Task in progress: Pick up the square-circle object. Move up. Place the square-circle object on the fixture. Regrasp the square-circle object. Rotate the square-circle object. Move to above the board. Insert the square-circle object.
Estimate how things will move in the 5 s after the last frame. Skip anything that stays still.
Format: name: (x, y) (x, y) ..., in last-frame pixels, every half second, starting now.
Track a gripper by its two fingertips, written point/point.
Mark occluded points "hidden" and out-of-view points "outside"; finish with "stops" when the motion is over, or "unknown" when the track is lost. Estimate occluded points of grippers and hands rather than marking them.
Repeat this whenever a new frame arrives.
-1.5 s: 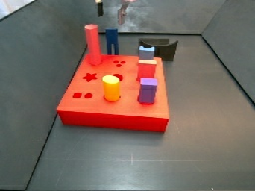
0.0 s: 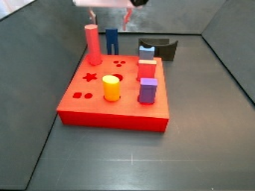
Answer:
dark blue two-pronged square-circle peg: (112, 41) (110, 40) (106, 33) (100, 17) (94, 1) (90, 0) hidden hidden hidden (92, 8) (80, 28)
gripper: (124, 30)/(99, 30) (119, 42)/(105, 41) (113, 33)/(102, 33) (107, 16)/(95, 15) outside outside outside outside outside outside (94, 28)/(73, 29)

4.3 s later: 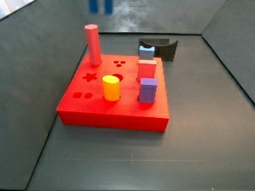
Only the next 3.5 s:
dark blue two-pronged square-circle peg: (98, 0) (82, 19) (77, 41) (79, 59) (79, 73) (79, 73) (79, 74) (73, 75)
gripper: outside (95, 17)/(73, 17) (89, 44)/(69, 44) (91, 60)/(72, 60) (90, 74)/(72, 73) (90, 75)/(72, 74) stops

